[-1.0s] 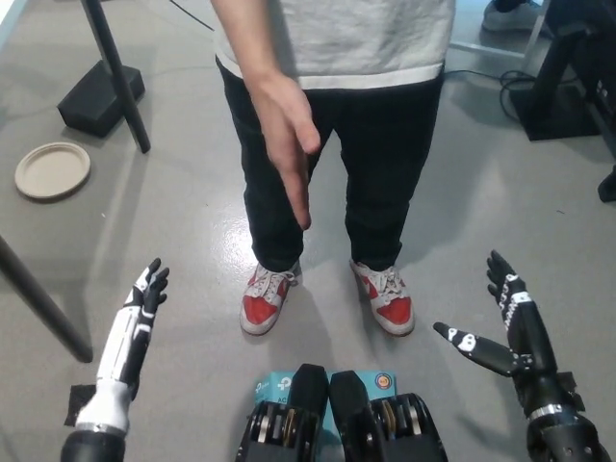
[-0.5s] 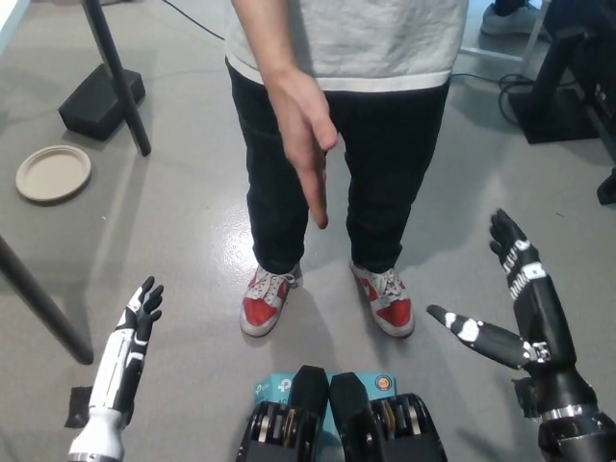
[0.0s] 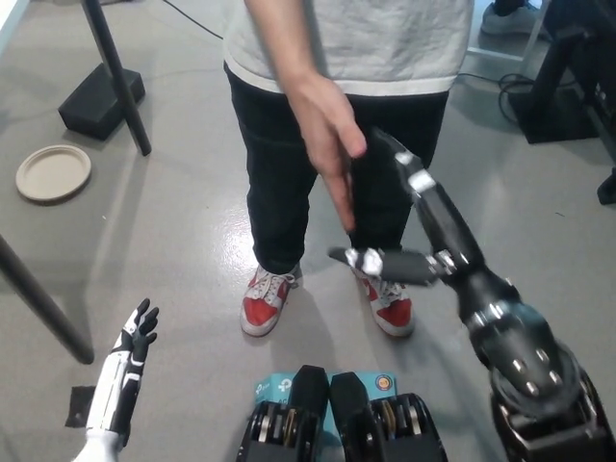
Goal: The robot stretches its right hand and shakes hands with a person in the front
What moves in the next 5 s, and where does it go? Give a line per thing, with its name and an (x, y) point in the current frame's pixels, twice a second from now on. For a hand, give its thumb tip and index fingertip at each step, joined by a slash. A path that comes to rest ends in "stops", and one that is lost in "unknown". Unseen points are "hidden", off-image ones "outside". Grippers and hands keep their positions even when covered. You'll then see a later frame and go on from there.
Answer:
left robot hand: (153, 320)/(146, 300) (151, 341)/(145, 311) (151, 351)/(146, 317) (155, 348)/(151, 314) (156, 342)/(152, 308) (156, 321)/(153, 288) (161, 318)/(157, 284) (168, 321)/(163, 283) (168, 318)/(166, 284) (168, 312)/(166, 278) (168, 303)/(167, 269)
right robot hand: (330, 253)/(375, 132) (303, 224)/(348, 128) (286, 198)/(331, 119) (286, 154)/(316, 81) (294, 99)/(326, 16) (282, 97)/(312, 22) (279, 148)/(296, 95) (258, 94)/(286, 21) (272, 69)/(304, 5) (302, 97)/(325, 31) (313, 117)/(337, 29)
human hand: (358, 153)/(349, 230) (393, 150)/(369, 212) (400, 143)/(374, 202) (389, 123)/(376, 179) (422, 108)/(405, 153) (420, 108)/(405, 145) (369, 133)/(371, 162) (374, 80)/(365, 107) (403, 67)/(392, 104) (403, 73)/(406, 112) (408, 58)/(408, 119)

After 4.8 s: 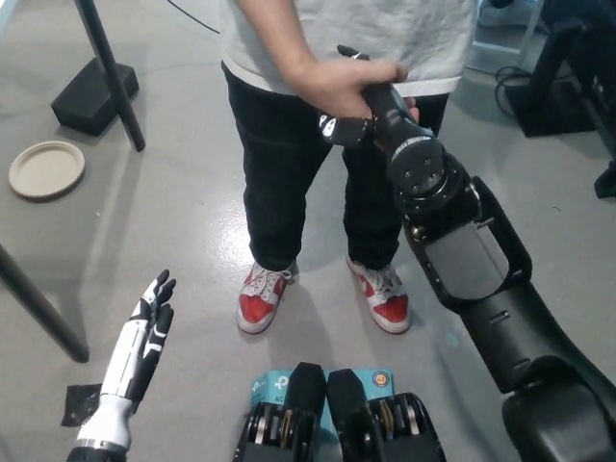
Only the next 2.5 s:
left robot hand: (168, 305)/(167, 270) (168, 300)/(167, 267) (167, 299)/(165, 266) (162, 299)/(160, 266) (169, 295)/(165, 268) (174, 291)/(168, 269)
right robot hand: (321, 115)/(339, 48) (299, 118)/(334, 0) (384, 144)/(443, 10) (452, 251)/(521, 167) (447, 292)/(509, 214) (442, 325)/(500, 252)
human hand: (404, 73)/(416, 115) (413, 35)/(398, 125) (336, 33)/(345, 160) (234, 116)/(229, 147) outside outside

